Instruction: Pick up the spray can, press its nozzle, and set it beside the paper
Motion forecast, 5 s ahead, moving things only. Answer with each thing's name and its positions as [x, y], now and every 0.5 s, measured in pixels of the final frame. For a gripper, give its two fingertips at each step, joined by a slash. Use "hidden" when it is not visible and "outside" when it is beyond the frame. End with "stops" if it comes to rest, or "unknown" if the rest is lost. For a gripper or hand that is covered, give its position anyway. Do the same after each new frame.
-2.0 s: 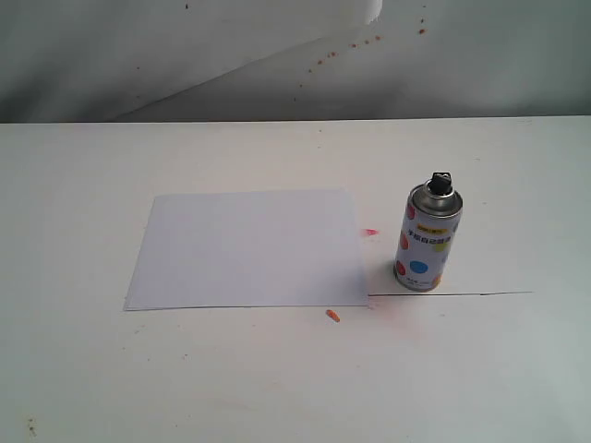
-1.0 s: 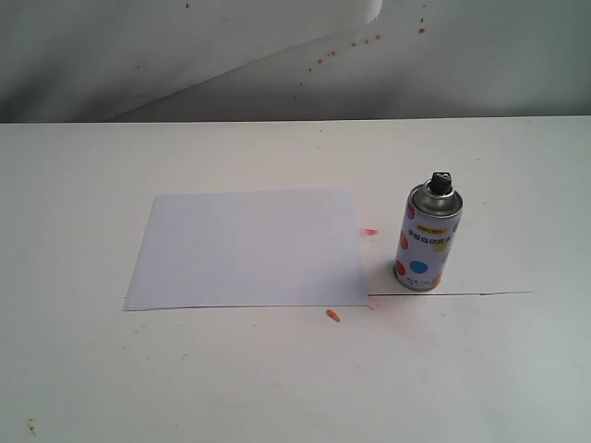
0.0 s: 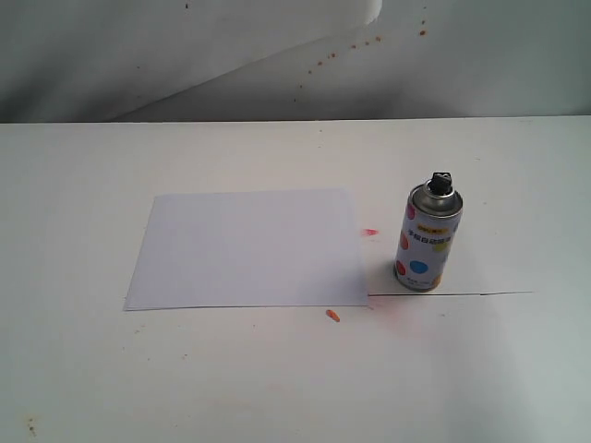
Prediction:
right gripper: outside outside [565, 269]/[589, 242] [569, 256]/[589, 228] [539, 238]/[589, 211] [517, 230]/[589, 202] [478, 241]/[565, 207] [448, 260]/[517, 207] [435, 247]/[497, 208] [404, 247]/[460, 206] [390, 247]/[443, 205]

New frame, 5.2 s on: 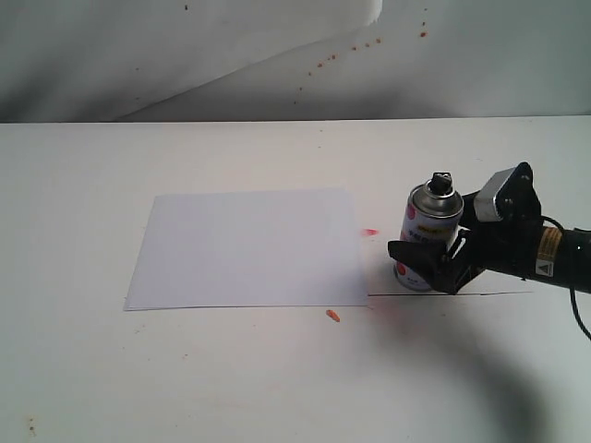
spray can with coloured dots: [428, 236] [424, 236] [428, 206] [429, 150] [399, 114] [374, 89] [363, 112] [344, 163] [327, 199] [321, 206] [314, 208]
right gripper: [389, 246]/[441, 205] [385, 243]/[431, 207] [389, 214]/[428, 184] [388, 160]/[424, 134] [359, 125]/[394, 104] [337, 107]/[366, 85] [340, 159]/[346, 118] [336, 207]/[342, 164] [319, 241]/[325, 198] [312, 246]/[320, 204] [302, 248]/[313, 207]

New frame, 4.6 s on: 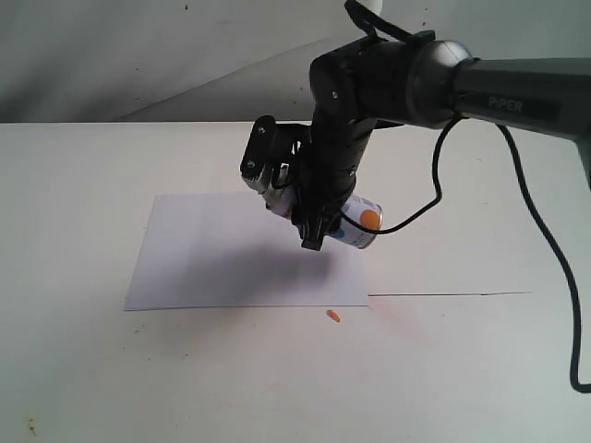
spray can with coloured dots: [320, 208] [312, 209] [320, 210] [325, 210] [319, 205] [321, 210] [322, 216] [324, 219] stops
left gripper: outside outside outside outside [101, 153]/[103, 144] [151, 167]/[155, 158] [202, 182]/[207, 172] [236, 194]/[242, 183] [245, 203]/[251, 192] [251, 208]/[256, 197] [251, 207]/[257, 197]
right gripper: [310, 247]/[319, 206] [300, 248]/[311, 207] [308, 250]/[318, 208] [314, 250]/[323, 208] [309, 246]/[319, 204] [313, 252]/[321, 210] [316, 259]/[323, 215] [318, 262]/[325, 219] stops

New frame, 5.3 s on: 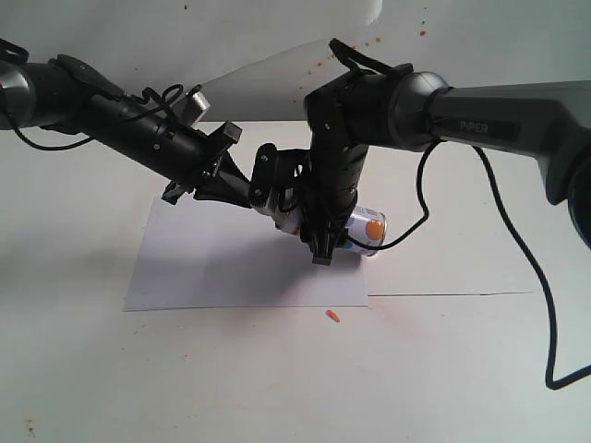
spray can with coloured dots: [326, 220] [329, 217] [341, 200] [383, 157] [414, 167] [446, 177] [443, 179] [418, 177] [412, 177] stops
left gripper: [251, 207]/[257, 197] [249, 203]/[254, 193] [209, 166]/[214, 155] [120, 90]/[119, 78] outside outside outside outside outside outside outside
right gripper: [321, 263]/[327, 220] [324, 261]/[329, 217] [329, 242]/[340, 200] [354, 188]/[384, 152] [377, 200]/[411, 166] [399, 211]/[438, 179] [396, 210]/[438, 182] [375, 200]/[419, 178] [373, 180]/[430, 167] [378, 100]/[441, 94] outside

